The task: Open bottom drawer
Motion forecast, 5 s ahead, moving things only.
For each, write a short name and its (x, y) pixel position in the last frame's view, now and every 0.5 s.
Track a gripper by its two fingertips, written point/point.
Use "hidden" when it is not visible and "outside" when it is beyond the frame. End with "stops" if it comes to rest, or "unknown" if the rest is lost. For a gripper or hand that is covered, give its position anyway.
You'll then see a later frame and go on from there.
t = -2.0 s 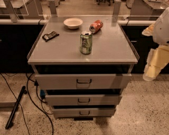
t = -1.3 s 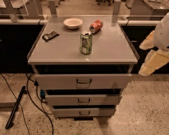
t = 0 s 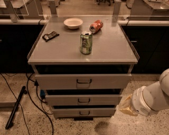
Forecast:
robot gripper with yellow fingers: (121, 105)/(119, 109) (118, 109)/(117, 112) (116, 112)/(115, 116) (113, 116)/(112, 119) (110, 120)/(109, 123) (104, 119)/(103, 122) (98, 119)/(97, 122) (97, 120)/(97, 122) (97, 120)/(96, 123) (95, 118)/(95, 121) (95, 115)/(94, 117)

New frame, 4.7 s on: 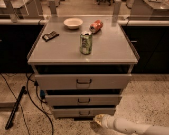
robot gripper with yellow fingers: (95, 117)/(94, 120) (95, 113)/(95, 116) (96, 112)/(95, 115) (96, 112)/(95, 115) (97, 110)/(94, 118) (100, 107)/(94, 124) (102, 105)/(94, 126) (102, 106)/(95, 126) (102, 106)/(95, 126) (102, 106)/(95, 125) (102, 106)/(94, 125)

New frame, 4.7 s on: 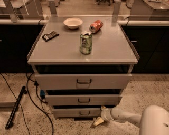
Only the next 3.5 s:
gray drawer with metal handle: (84, 112) (84, 112) (84, 112) (84, 112) (84, 112) (84, 113) (84, 115) (84, 117)
robot gripper with yellow fingers: (102, 106)/(94, 125) (102, 106)/(94, 125) (101, 106)/(93, 125) (101, 106)/(94, 125) (102, 107)/(95, 125) (103, 107)/(96, 127) (106, 110)/(98, 129) (108, 113)/(100, 132)

